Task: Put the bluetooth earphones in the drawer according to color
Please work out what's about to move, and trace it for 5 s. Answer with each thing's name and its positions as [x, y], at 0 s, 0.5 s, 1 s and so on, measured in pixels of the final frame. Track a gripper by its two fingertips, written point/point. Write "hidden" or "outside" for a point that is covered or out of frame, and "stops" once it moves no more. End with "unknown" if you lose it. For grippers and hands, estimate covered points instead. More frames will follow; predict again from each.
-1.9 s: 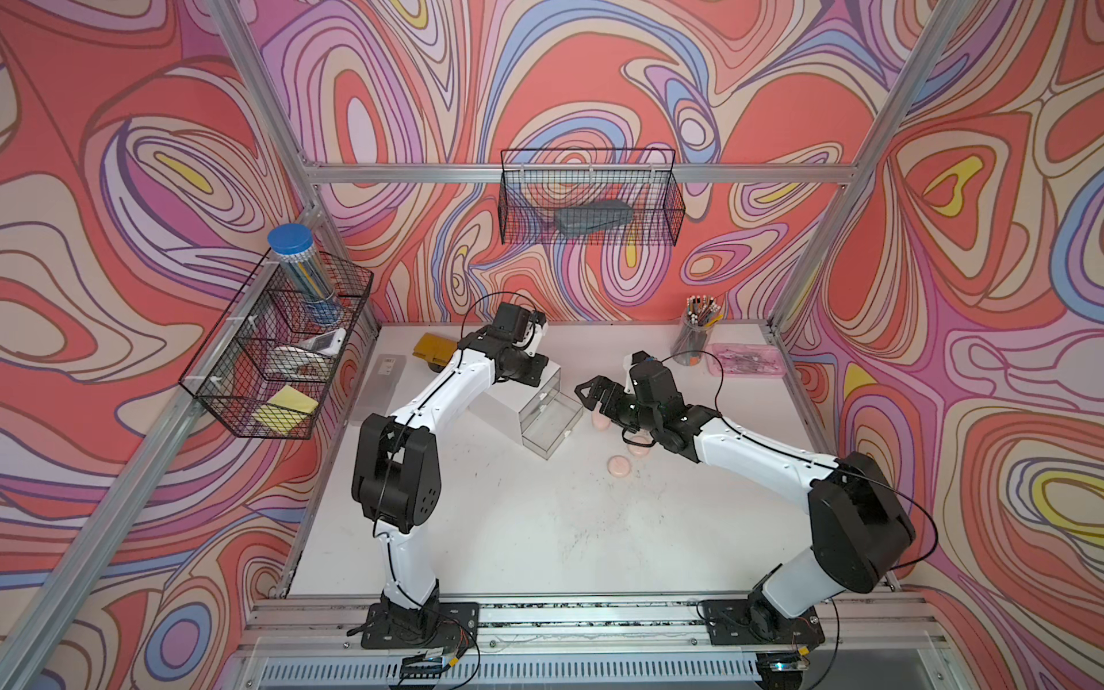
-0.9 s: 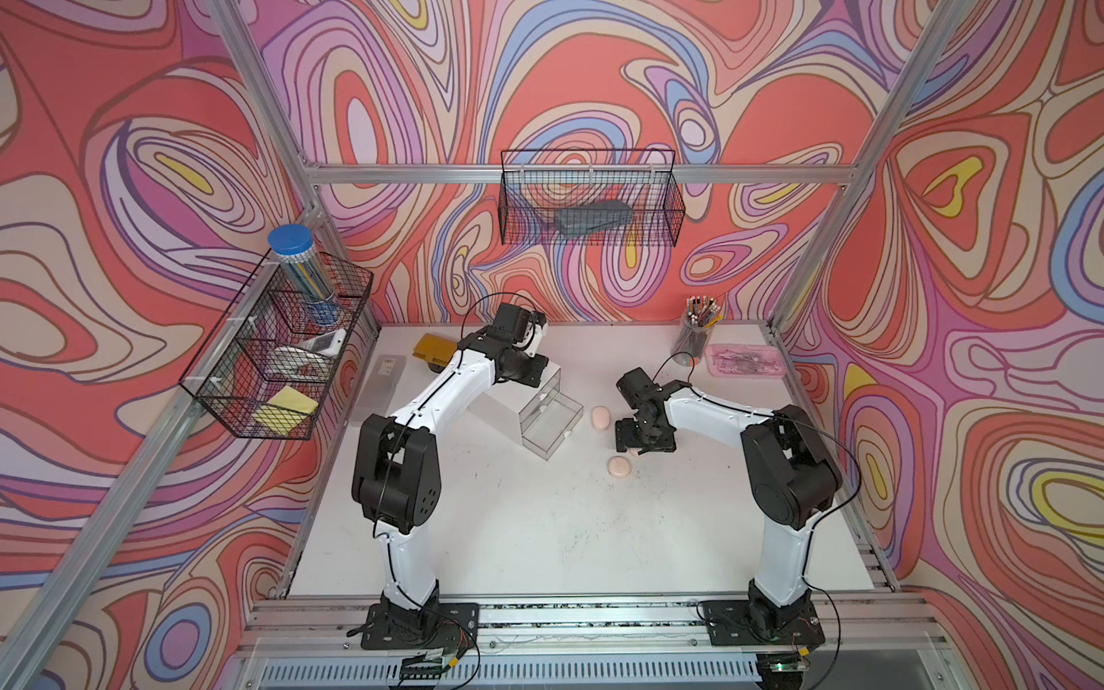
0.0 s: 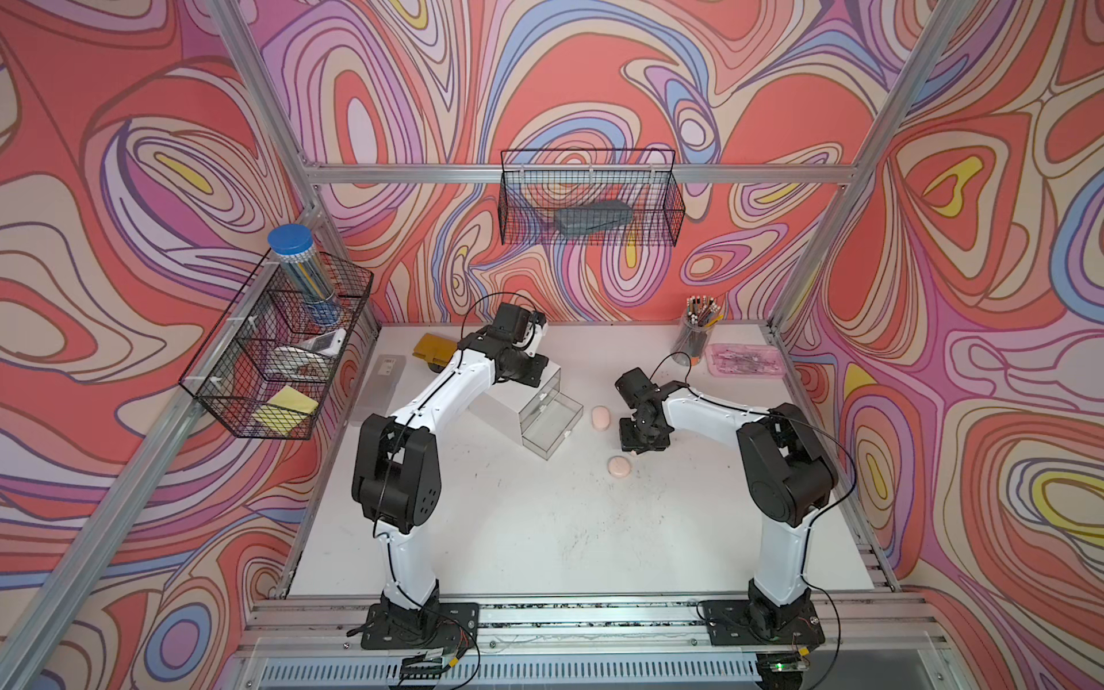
right gripper: [626, 450]/[649, 445] [618, 424]/[633, 416] [566, 409]/[576, 397] [554, 413]/[567, 401] [550, 417]/[562, 406] [546, 417]/[562, 408] [545, 416]/[568, 409] [552, 413]/[571, 403] [576, 408]/[593, 395] [593, 414]/[615, 405] [591, 419]/[614, 413]

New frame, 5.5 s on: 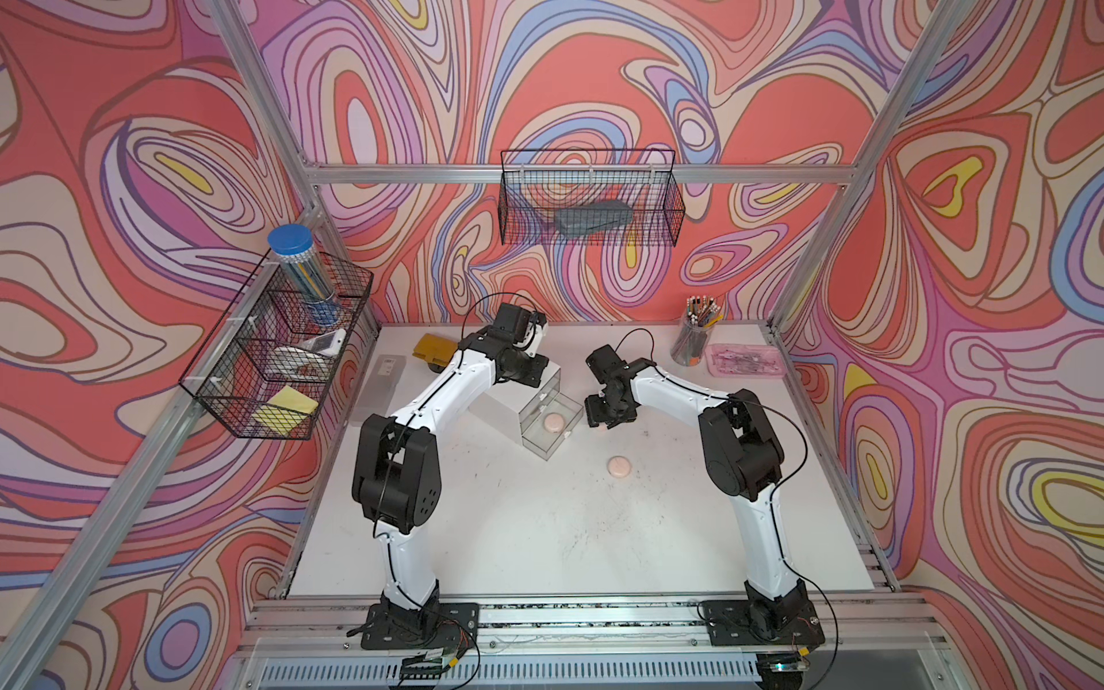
round pink earphone case: [600, 417] hidden hidden hidden hidden hidden hidden hidden hidden [562, 407] [562, 407]
right gripper: [590, 424]/[612, 421] [592, 419]/[611, 414] [588, 410]/[606, 404] [571, 410]/[589, 403] [554, 410]/[572, 405] [545, 411]/[568, 406] [543, 413]/[571, 408] [553, 418]/[578, 409] [576, 437]/[604, 427] [599, 463]/[634, 455] [606, 472]/[637, 465]

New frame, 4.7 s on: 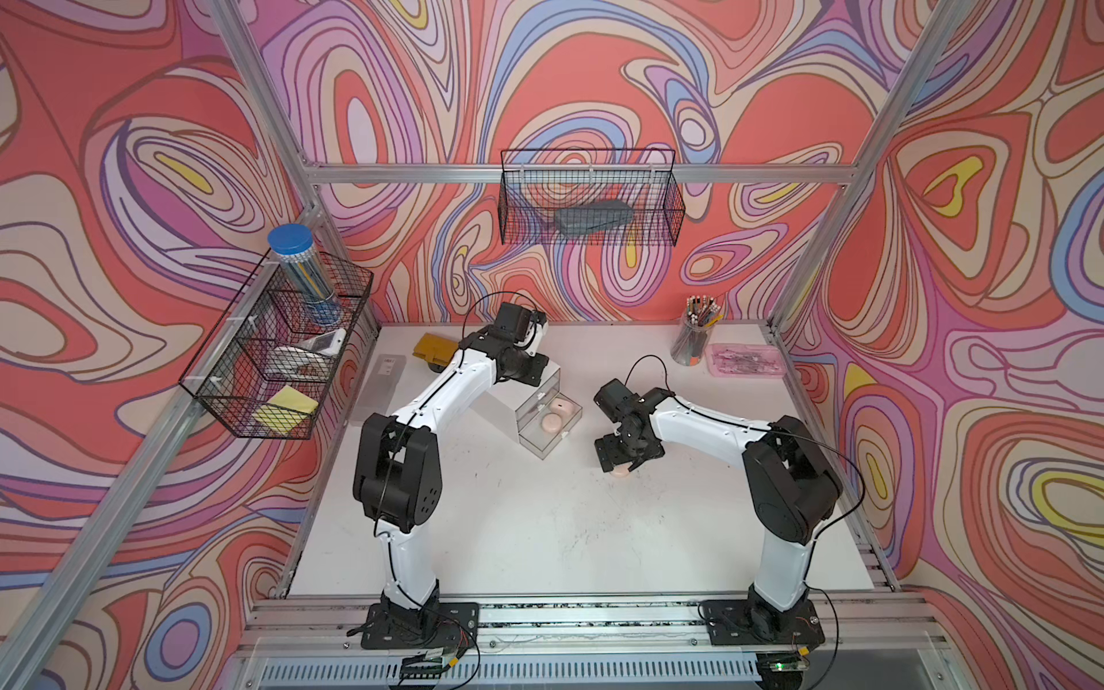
round pink earphone case: [619, 466] [619, 466] [619, 466] [619, 466] hidden hidden [539, 417] [538, 420] [540, 424] [539, 431] [536, 435]
right gripper: [604, 469]/[638, 461] [607, 474]/[637, 467] [608, 474]/[633, 468] [609, 474]/[630, 469] [578, 448]/[596, 442] [547, 423]/[563, 416] [532, 422]/[549, 419] [532, 424]/[549, 421] [535, 426]/[551, 426] [534, 426]/[552, 427] [544, 428]/[559, 430]

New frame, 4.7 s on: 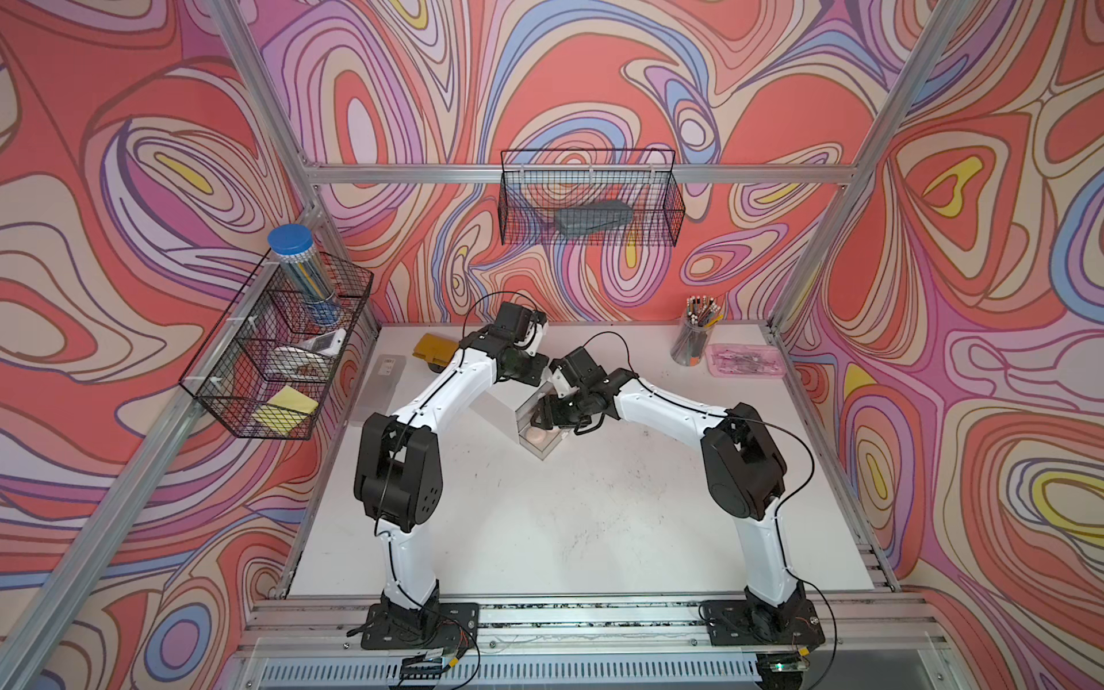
right gripper: [533, 424]/[552, 426] [551, 431]/[563, 432] [570, 439]/[575, 438] [567, 437]/[572, 437] [559, 432]/[564, 432] [558, 433]/[564, 432] [560, 435]/[565, 434] [561, 434]/[566, 431] [562, 427]/[566, 423] [564, 420]/[566, 414] [561, 418]/[563, 411]

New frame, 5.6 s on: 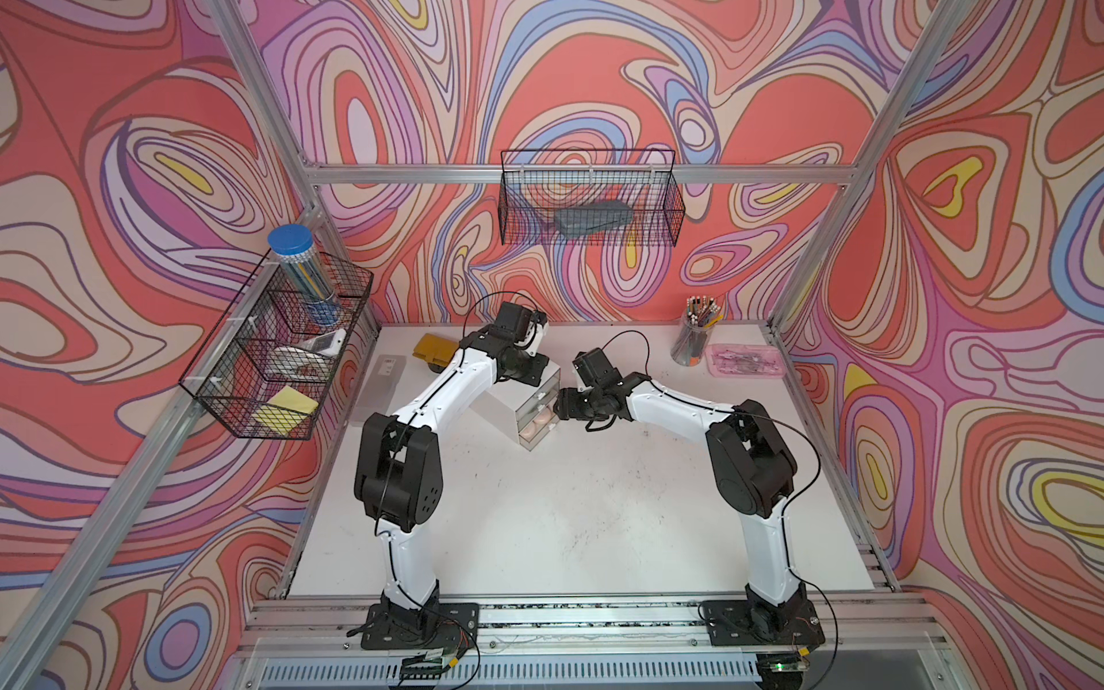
right gripper: [557, 416]/[559, 409] [557, 412]/[561, 407] [555, 412]/[559, 407] [568, 412]/[571, 409] [571, 409]/[574, 406] [561, 402]/[565, 398] [559, 412]/[564, 408] [567, 415]/[572, 411] [578, 416]/[581, 411] [586, 431]/[589, 426] [566, 433]/[569, 428]

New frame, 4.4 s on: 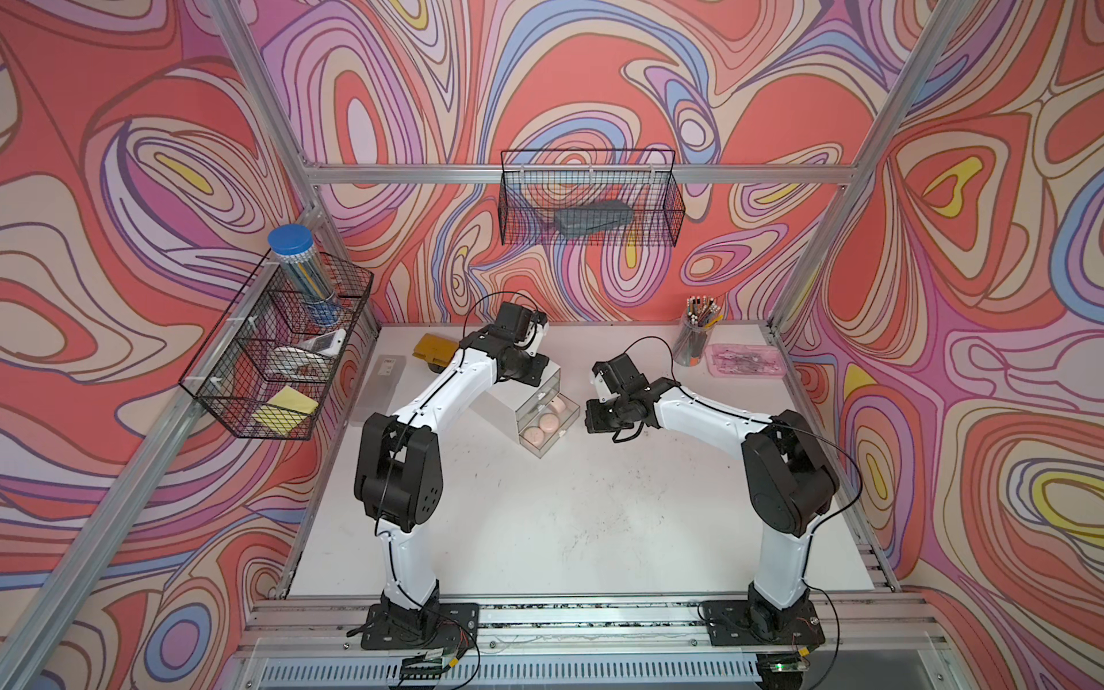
left gripper: [542, 364]/[535, 381] [542, 364]/[535, 381] [542, 364]/[535, 381] [542, 364]/[535, 381] [515, 374]/[532, 387] [479, 390]/[516, 399] [427, 420]/[480, 421] [411, 427]/[467, 425] [413, 419]/[464, 417] stops
right gripper: [588, 431]/[592, 426] [568, 433]/[572, 428] [555, 423]/[559, 418] [555, 421]/[559, 416] [569, 406]/[565, 390] [622, 401]/[621, 376] [656, 419]/[656, 393] [669, 416]/[671, 390] [685, 423]/[693, 395] [693, 424]/[702, 396] [693, 421]/[704, 393]

